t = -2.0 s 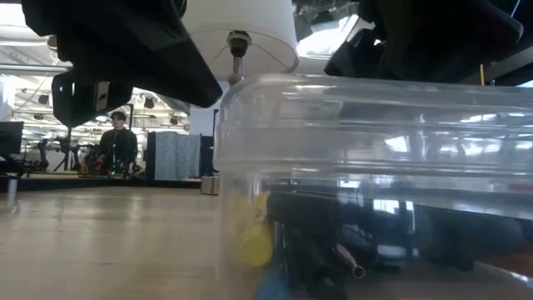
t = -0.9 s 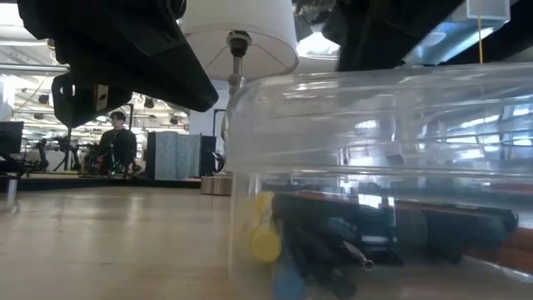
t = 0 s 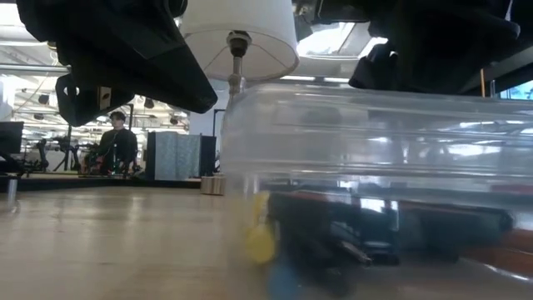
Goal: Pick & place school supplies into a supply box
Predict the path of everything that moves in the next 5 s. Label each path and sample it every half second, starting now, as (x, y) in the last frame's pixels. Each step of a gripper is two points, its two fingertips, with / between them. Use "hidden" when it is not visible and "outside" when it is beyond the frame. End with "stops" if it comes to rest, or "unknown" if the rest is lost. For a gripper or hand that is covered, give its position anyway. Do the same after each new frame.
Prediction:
clear plastic supply box: (388, 195) (335, 190) (282, 184) (263, 184) (263, 185) (259, 184) (232, 180) (201, 179) (197, 180) (195, 182) (205, 182)
robot's left gripper: (214, 109)/(214, 109) (307, 72)/(307, 71) (273, 136)/(273, 136) (254, 154)/(254, 153) (251, 158)/(251, 158) (249, 159)/(249, 159) (248, 160)/(248, 160) (262, 139)/(262, 139) (227, 22)/(227, 22) (82, 126)/(82, 126) (76, 175)/(76, 175)
robot's right gripper: (405, 171)/(387, 173) (375, 163)/(365, 168) (345, 152)/(341, 160) (370, 67)/(364, 84) (398, 117)/(387, 129) (362, 135)/(357, 146) (338, 159)/(335, 169) (379, 171)/(373, 177) (409, 134)/(399, 142) (354, 124)/(353, 132) (341, 167)/(342, 172)

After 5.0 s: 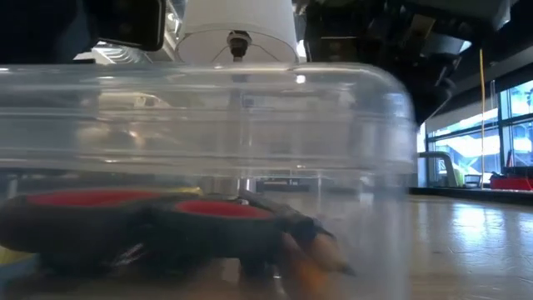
clear plastic supply box: (205, 182) (236, 173) (232, 172) (217, 175) (211, 177) (207, 178) stops
robot's left gripper: (76, 175)/(76, 175) (74, 202)/(74, 202) (160, 183)/(160, 183) (121, 193)/(121, 193) (108, 61)/(108, 60) outside outside outside outside (140, 17)/(140, 16) (140, 55)/(140, 55)
robot's right gripper: (341, 167)/(342, 172) (332, 163)/(334, 170) (344, 164)/(345, 171) (367, 177)/(366, 179) (333, 159)/(336, 164) (330, 157)/(335, 163) outside outside outside outside/(415, 9) (416, 20)/(409, 35)

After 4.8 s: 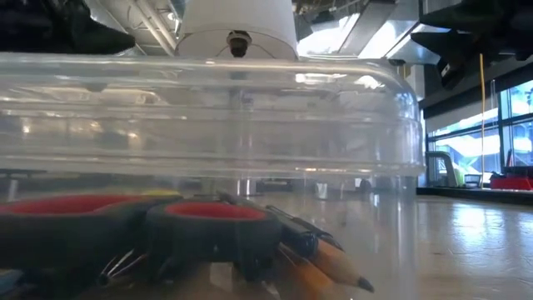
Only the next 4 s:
robot's left gripper: (136, 43)/(136, 43) (144, 66)/(144, 66) stops
robot's right gripper: (417, 9)/(409, 25) (413, 29)/(407, 43) (428, 41)/(421, 54) (435, 49)/(426, 56) stops

